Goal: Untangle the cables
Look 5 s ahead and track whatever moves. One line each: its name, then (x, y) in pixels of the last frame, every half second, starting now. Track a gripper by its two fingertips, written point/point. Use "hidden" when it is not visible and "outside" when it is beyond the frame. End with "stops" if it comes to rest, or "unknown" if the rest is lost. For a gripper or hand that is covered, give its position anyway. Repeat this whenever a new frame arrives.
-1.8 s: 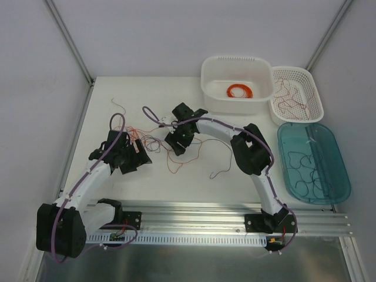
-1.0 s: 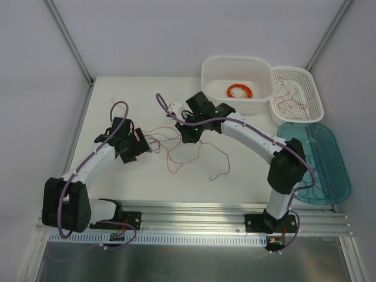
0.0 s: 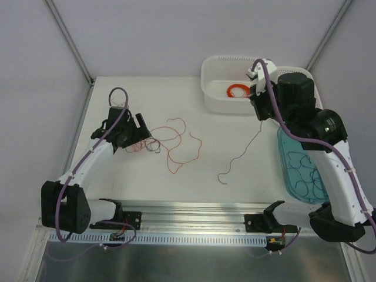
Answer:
thin dark cable: (244, 148) (295, 141) (301, 145) (311, 133) (297, 154) (299, 158) (299, 161) stops
robot's left gripper: (135, 141)/(150, 135) (129, 147)/(148, 144) (129, 151)/(148, 149) (129, 152)/(148, 150) (130, 154)/(148, 151) (130, 154)/(148, 152) (130, 155)/(149, 152) (133, 153)/(150, 147) (143, 146)/(153, 142) (147, 150)/(154, 148) (151, 148)/(152, 148)
robot's right gripper: (253, 101)/(253, 101) (317, 75)/(317, 75) (363, 63)/(363, 63) (359, 68)/(359, 68) (315, 123)/(315, 123) (308, 154)/(308, 154) (305, 136)/(314, 153) (260, 121)/(279, 128) (222, 144)/(240, 140) (217, 148)/(234, 143) (217, 149)/(234, 144)

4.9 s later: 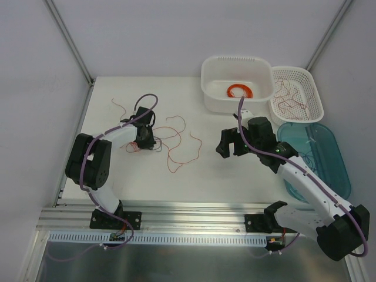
curled dark cable: (153, 145) (159, 136) (173, 131) (177, 127) (132, 115) (133, 89) (151, 102) (171, 117) (188, 131) (187, 135) (229, 128)
long tangled orange cable: (144, 141) (145, 141) (158, 144) (174, 150) (161, 146) (153, 144) stops
short orange cable: (178, 143) (180, 142) (184, 141) (189, 141) (186, 139) stops
robot's left gripper: (151, 148)/(152, 148) (158, 140)/(159, 140) (179, 130)/(180, 130) (171, 121)/(172, 121) (124, 108)/(125, 108) (130, 85)/(131, 85) (168, 115)/(169, 115) (179, 128)/(180, 128) (184, 130)/(185, 131) (177, 123)/(183, 127) (154, 124)/(174, 130)
robot's right gripper: (217, 149)/(234, 144) (216, 151)/(233, 145) (208, 149)/(223, 141) (205, 146)/(218, 136) (207, 149)/(221, 140) (205, 149)/(219, 140) (197, 137)/(210, 125) (188, 132)/(198, 119) (183, 125)/(186, 121) (191, 128)/(191, 128) (235, 121)/(235, 121)

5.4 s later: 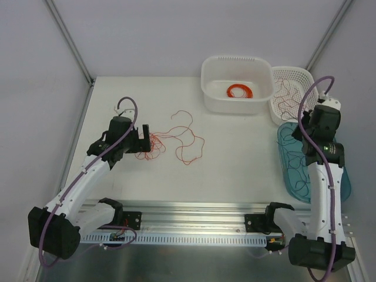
curled dark cable: (288, 129) (298, 153) (303, 164) hidden (303, 164) (303, 164) (303, 164) hidden hidden (303, 164) (303, 164)
long tangled orange cable: (153, 144) (153, 144) (153, 144) (153, 144) (153, 145) (152, 147) (151, 153) (147, 155) (145, 157) stops
robot's left gripper: (129, 145)/(151, 144) (126, 153)/(147, 152) (128, 155)/(149, 153) (135, 150)/(154, 146) (143, 149)/(155, 146) (146, 152)/(149, 152) (143, 157)/(144, 157) (135, 159)/(136, 159) (136, 160)/(137, 160) (139, 160)/(140, 160) (139, 161)/(140, 161)
robot's right gripper: (300, 129)/(300, 129) (318, 149)/(323, 154) (291, 130)/(310, 142) (213, 137)/(229, 133) (188, 149)/(202, 142) (179, 160)/(188, 154) (183, 160)/(190, 156) (211, 159)/(216, 159) (211, 151)/(218, 150) (185, 155)/(194, 151) (186, 160)/(191, 157)

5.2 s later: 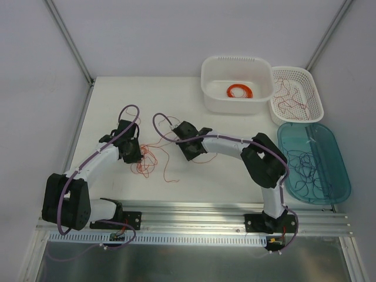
long tangled orange cable: (147, 158) (144, 150) (140, 144) (127, 134) (119, 134) (112, 136) (115, 137) (117, 138) (118, 139) (119, 138) (120, 136)
short orange cable: (181, 142) (199, 128) (217, 110) (229, 102) (229, 99) (227, 100) (211, 120) (195, 142) (195, 154) stops
robot's left gripper: (139, 161)/(140, 160) (133, 156)/(134, 156) (127, 147)/(128, 147) (113, 134)/(114, 133) (102, 134)/(109, 129) (94, 136)/(101, 131) (93, 134)/(96, 131) (121, 135)/(125, 133) (130, 159)/(142, 154) (127, 163)/(144, 156) (127, 167)/(144, 161)
robot's right gripper: (189, 158)/(190, 157) (223, 130)/(223, 130) (276, 86)/(276, 86) (281, 80)/(281, 80) (290, 74)/(290, 74) (291, 77)/(291, 77) (278, 87)/(278, 87) (217, 131)/(223, 130) (194, 149)/(206, 140) (175, 161)/(182, 148) (169, 161)/(175, 146)

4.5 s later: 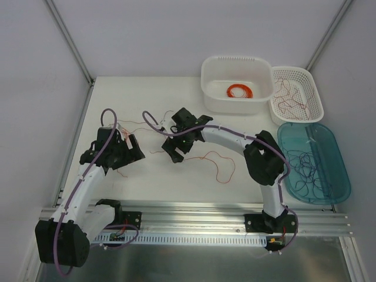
long tangled orange cable: (119, 137) (120, 136) (120, 136) (131, 139) (157, 146) (162, 147) (162, 147) (163, 147) (163, 149) stops
short orange cable: (195, 155) (195, 155) (199, 156) (211, 138) (223, 124) (219, 129) (217, 131) (218, 132) (222, 129) (231, 123) (232, 114)
robot's left gripper: (127, 163)/(144, 156) (127, 167)/(144, 161) (127, 168)/(144, 162) (127, 166)/(144, 160) (129, 163)/(145, 158) (155, 138)/(170, 142) (189, 120)/(203, 136) (208, 125)/(209, 127) (194, 126)/(194, 127) (170, 140)/(172, 140) (156, 156)/(170, 157)
robot's right gripper: (174, 161)/(182, 148) (169, 161)/(175, 146) (180, 159)/(180, 159) (204, 124)/(204, 124) (225, 115)/(225, 115) (215, 127)/(215, 127) (214, 127)/(214, 127) (215, 128)/(215, 128) (220, 126)/(220, 126) (232, 105)/(232, 105) (242, 62)/(242, 62)

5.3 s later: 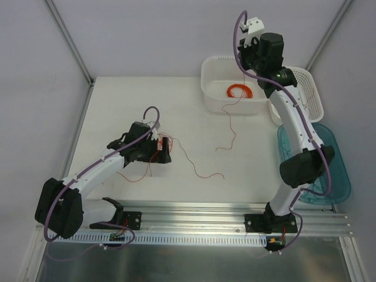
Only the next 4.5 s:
short orange cable: (233, 108) (231, 110) (233, 111) (233, 112) (233, 111) (232, 111) (235, 93) (233, 91) stops
robot's left gripper: (153, 158)/(171, 160) (149, 168)/(168, 170) (145, 165)/(164, 167) (138, 157)/(158, 162) (131, 152)/(152, 157) (130, 151)/(151, 157) (130, 151)/(151, 157) (131, 152)/(151, 158) (133, 154)/(153, 160) (133, 155)/(153, 160)
robot's right gripper: (240, 55)/(240, 55) (230, 76)/(246, 73) (229, 93)/(247, 91) (219, 130)/(233, 126) (219, 142)/(232, 138) (226, 143)/(226, 143) (234, 90)/(234, 90) (237, 61)/(238, 61) (228, 76)/(241, 73) (180, 139)/(189, 135)

